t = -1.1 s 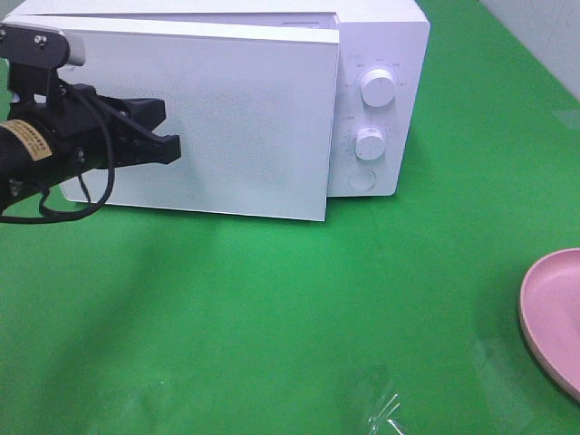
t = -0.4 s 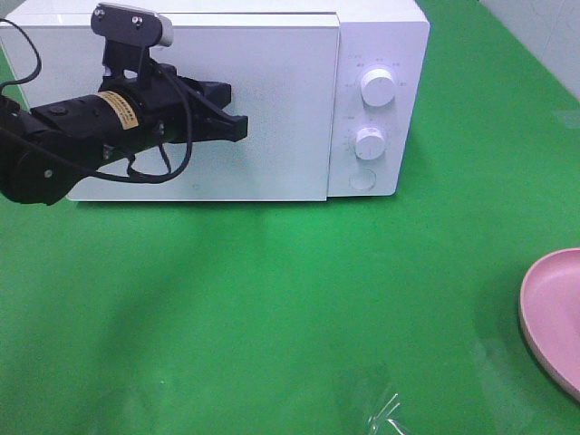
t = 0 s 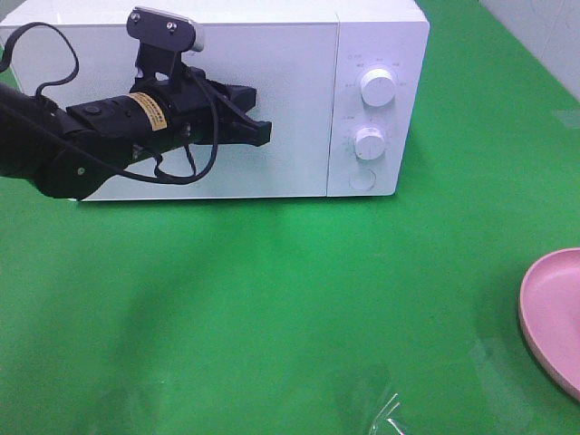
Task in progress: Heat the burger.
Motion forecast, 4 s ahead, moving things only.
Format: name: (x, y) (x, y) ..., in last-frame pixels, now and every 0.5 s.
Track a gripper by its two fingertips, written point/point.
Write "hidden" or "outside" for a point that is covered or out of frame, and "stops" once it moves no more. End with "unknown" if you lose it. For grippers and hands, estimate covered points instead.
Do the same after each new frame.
black gripper: (255, 97)/(269, 132) (195, 135)/(230, 150) (94, 255)/(192, 259) outside outside outside outside outside outside

